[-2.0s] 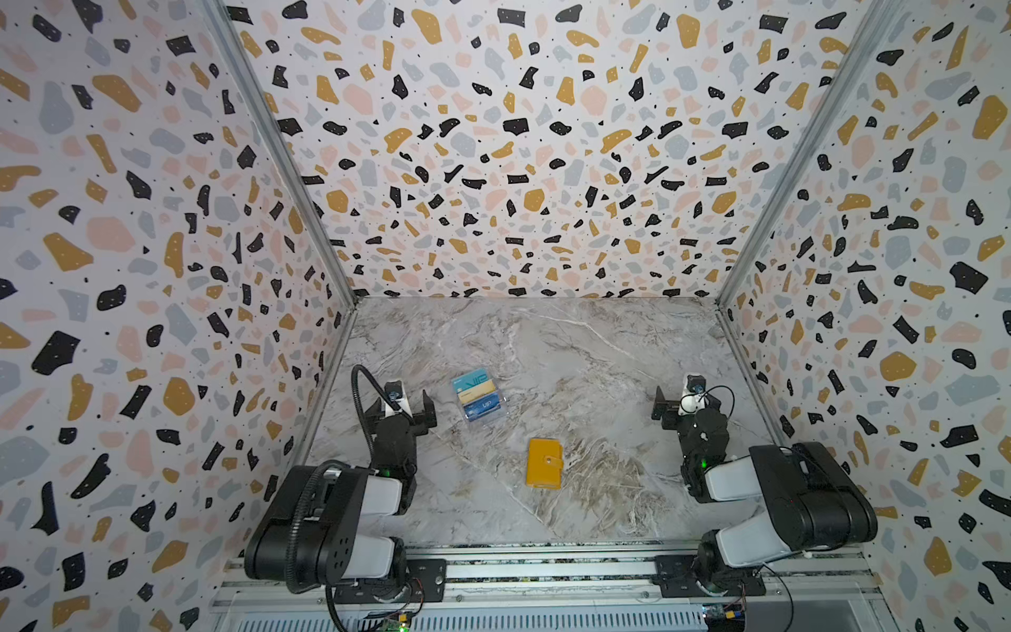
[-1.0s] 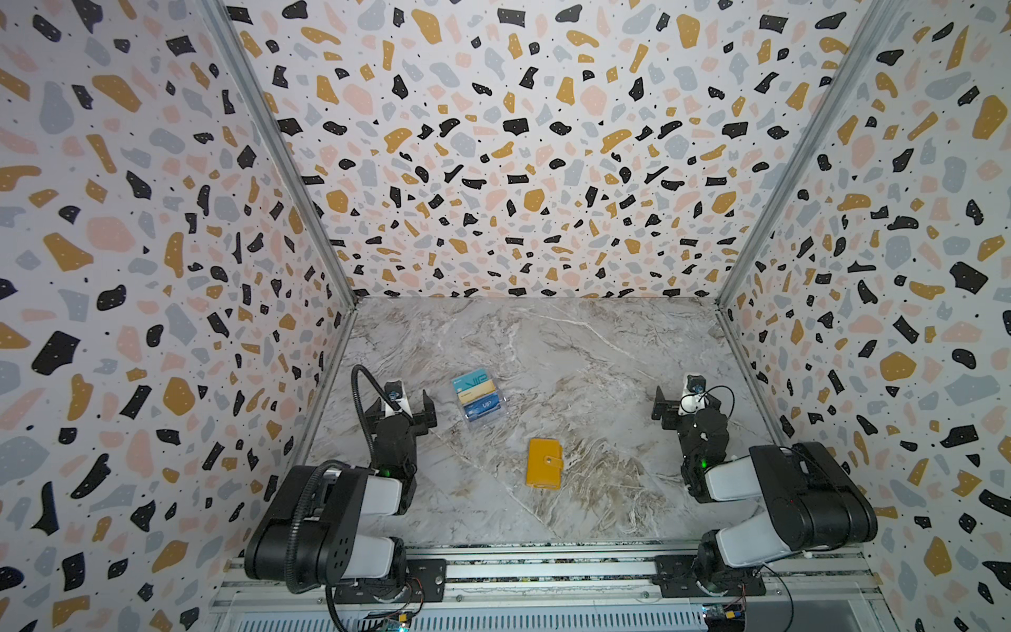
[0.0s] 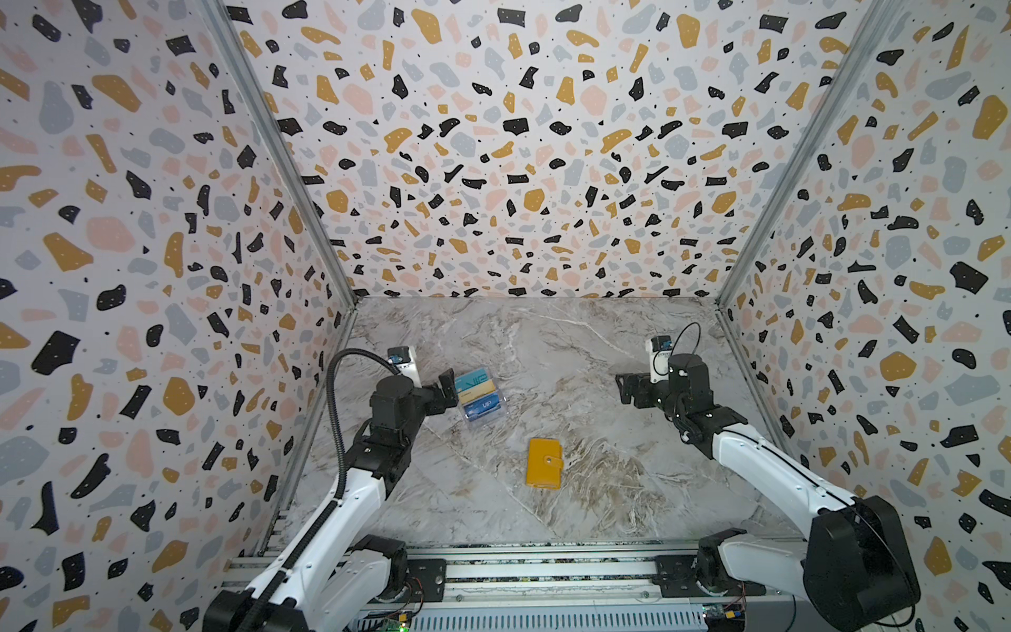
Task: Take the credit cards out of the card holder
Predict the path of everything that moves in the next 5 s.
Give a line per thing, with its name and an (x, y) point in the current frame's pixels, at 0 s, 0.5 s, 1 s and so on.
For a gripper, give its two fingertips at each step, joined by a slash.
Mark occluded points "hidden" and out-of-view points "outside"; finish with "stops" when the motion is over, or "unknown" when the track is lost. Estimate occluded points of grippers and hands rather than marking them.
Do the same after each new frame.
yellow card holder: (543, 463) (543, 463) (543, 463) (543, 463) (542, 462) (542, 461) (542, 458) (529, 438) (516, 438) (509, 440) (502, 441)
robot's left gripper: (410, 378)/(451, 372) (469, 427)/(499, 429) (502, 452)/(524, 454) (514, 463)/(531, 464) (522, 468)/(537, 469) (530, 468)/(539, 468) (535, 465)/(538, 464) (523, 446)/(526, 446) (508, 446)/(512, 446) (502, 449)/(506, 450) (495, 449)/(499, 450)
robot's right gripper: (618, 377)/(651, 375) (576, 435)/(599, 428) (559, 464)/(574, 459) (557, 468)/(567, 466) (558, 468)/(564, 466) (555, 467)/(560, 465) (555, 466)/(563, 464) (538, 438)/(549, 435) (513, 439)/(523, 435) (509, 439)/(517, 436) (506, 437)/(511, 435)

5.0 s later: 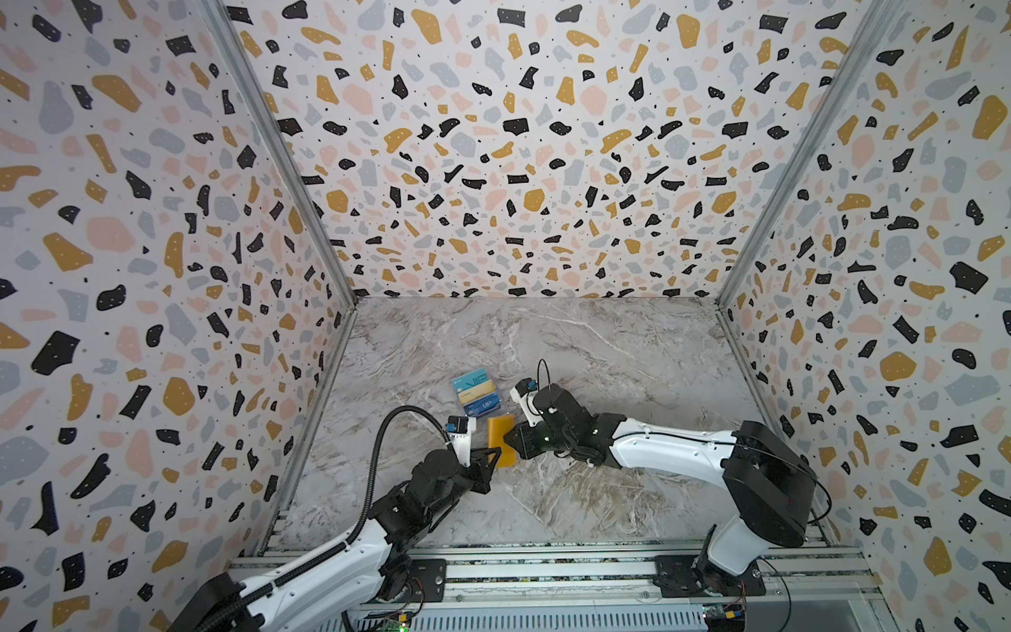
yellow card holder: (502, 441) (498, 438) (502, 431) (519, 422) (526, 415) (528, 411) (525, 410) (525, 408) (524, 410) (524, 417) (527, 427)
robot's left gripper: (495, 449)/(499, 450) (492, 447)/(495, 447) (497, 440)/(501, 440) (515, 433)/(518, 434) (519, 421)/(521, 422) (520, 419)/(522, 420) (520, 419)/(521, 420) (516, 418)/(519, 420) (495, 412)/(513, 418) (506, 422)/(525, 428) (510, 427)/(515, 428)
robot's right gripper: (506, 437)/(511, 435) (511, 433)/(512, 433) (530, 425)/(533, 424) (548, 428)/(553, 426) (551, 432)/(557, 427) (547, 423)/(550, 419) (543, 413)/(544, 411) (542, 409)/(542, 409) (545, 408)/(546, 408) (541, 416)/(541, 416) (549, 424)/(550, 423)

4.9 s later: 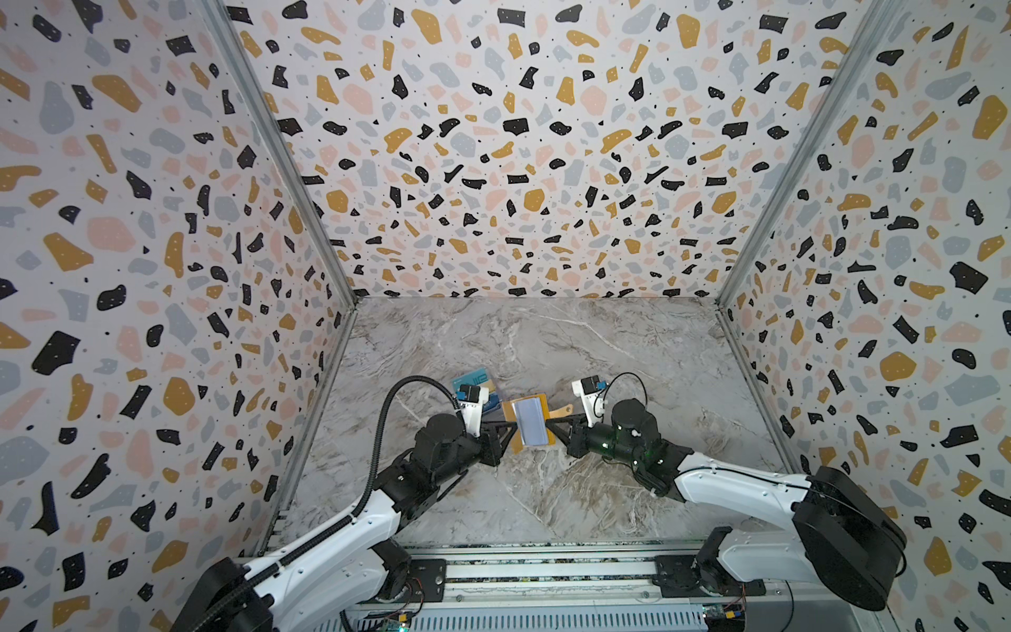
yellow card holder: (526, 423) (531, 442) (532, 456) (532, 458) (539, 469) stops
robot's left gripper: (509, 424)/(516, 425) (511, 450)/(512, 450) (513, 463)/(514, 463) (511, 466)/(512, 466) (508, 473)/(511, 474) (499, 459)/(505, 460) (506, 460)/(507, 460) (509, 467)/(509, 467) stops
robot's right gripper: (547, 422)/(548, 422) (553, 438)/(554, 437) (548, 451)/(549, 451) (554, 449)/(555, 449) (567, 466)/(572, 465) (561, 461)/(580, 454) (523, 460)/(542, 449) (518, 466)/(541, 453) (515, 471)/(538, 457) (519, 468)/(537, 457) (524, 464)/(541, 455)

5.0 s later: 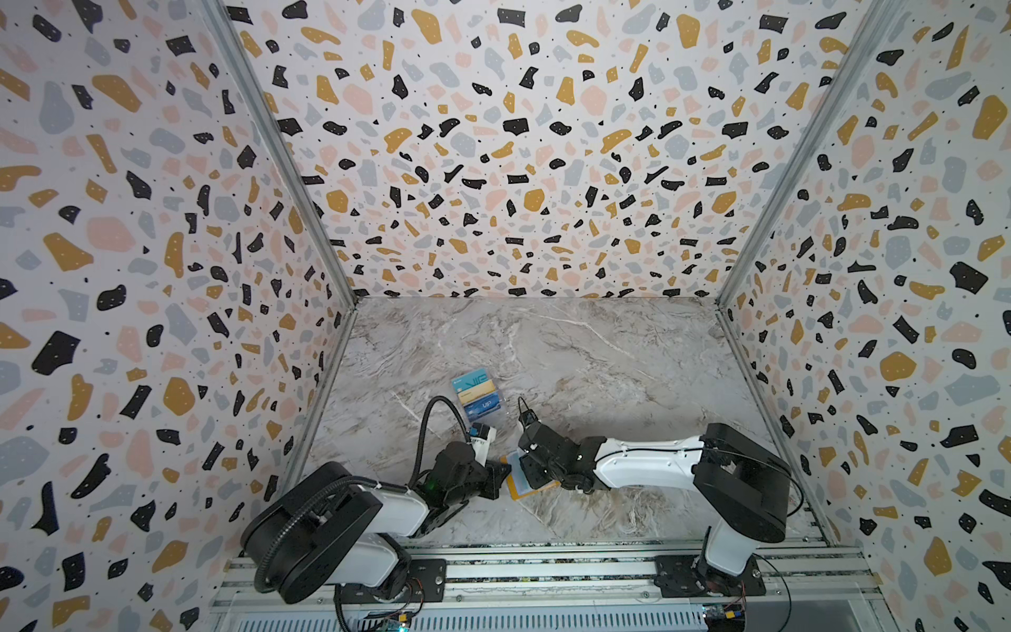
robot's right gripper: (524, 464)/(541, 455) (538, 460)/(556, 452) (559, 456)/(576, 449) (571, 451)/(588, 444) (538, 462)/(552, 456) (539, 469)/(550, 466) (540, 470)/(548, 469) (541, 468)/(547, 468) (538, 467)/(543, 468) stops

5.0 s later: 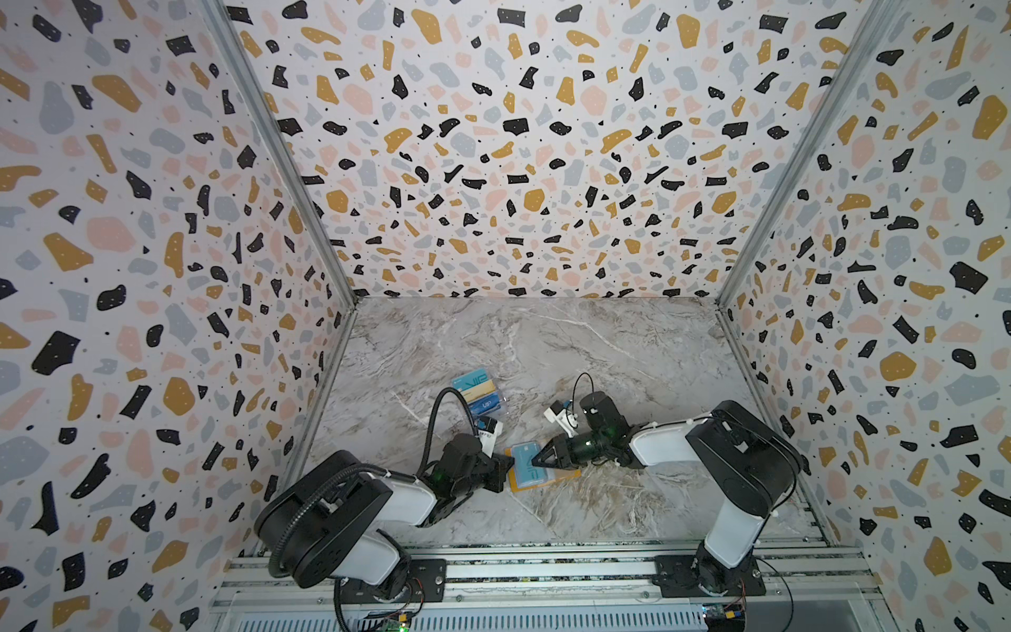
teal VIP card: (528, 463) (528, 463) (526, 463) (525, 463) (528, 461) (531, 460) (541, 453) (551, 446) (579, 417) (586, 398) (565, 411)
robot's left gripper: (513, 462)/(513, 462) (511, 464)/(511, 464) (510, 464)/(510, 464) (508, 464)/(508, 464) (507, 465)/(507, 465) (506, 465)/(506, 465) (504, 465)/(504, 465) (504, 466)/(504, 466) (503, 467)/(503, 467) (494, 458)/(509, 462) (516, 403)/(536, 416)
robot's right gripper: (533, 463)/(538, 464) (529, 461)/(534, 462) (523, 461)/(528, 462) (524, 462)/(528, 463) (527, 459)/(531, 461) (534, 458)/(536, 458) (543, 455)/(543, 455) (556, 444)/(557, 444) (584, 416)/(585, 416) (590, 397)/(591, 397) (571, 411)/(571, 410)

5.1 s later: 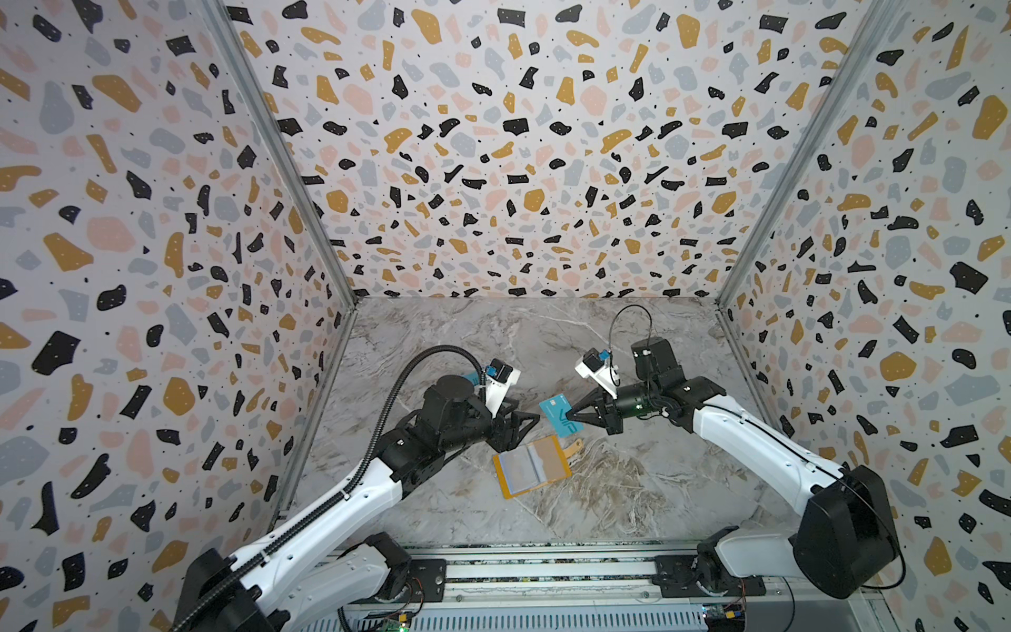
teal VIP card: (559, 416) (548, 434) (548, 437) (548, 437) (546, 429) (537, 409) (528, 395) stops
robot's left gripper: (519, 404)/(538, 418) (525, 429)/(537, 442) (533, 436)/(539, 444) (540, 437)/(540, 438) (538, 432)/(538, 432) (526, 407)/(526, 407) (518, 398)/(518, 398) (516, 394)/(516, 394) (517, 394)/(517, 394) (517, 395)/(518, 396) (499, 402)/(515, 408)
robot's right gripper: (567, 415)/(567, 415) (555, 433)/(555, 433) (553, 436)/(553, 436) (552, 438)/(552, 437) (559, 431)/(562, 411) (571, 414)/(580, 399) (562, 402)/(567, 394) (549, 402)/(550, 395) (540, 400)/(540, 397) (540, 399)/(540, 399) (550, 399)/(550, 399)

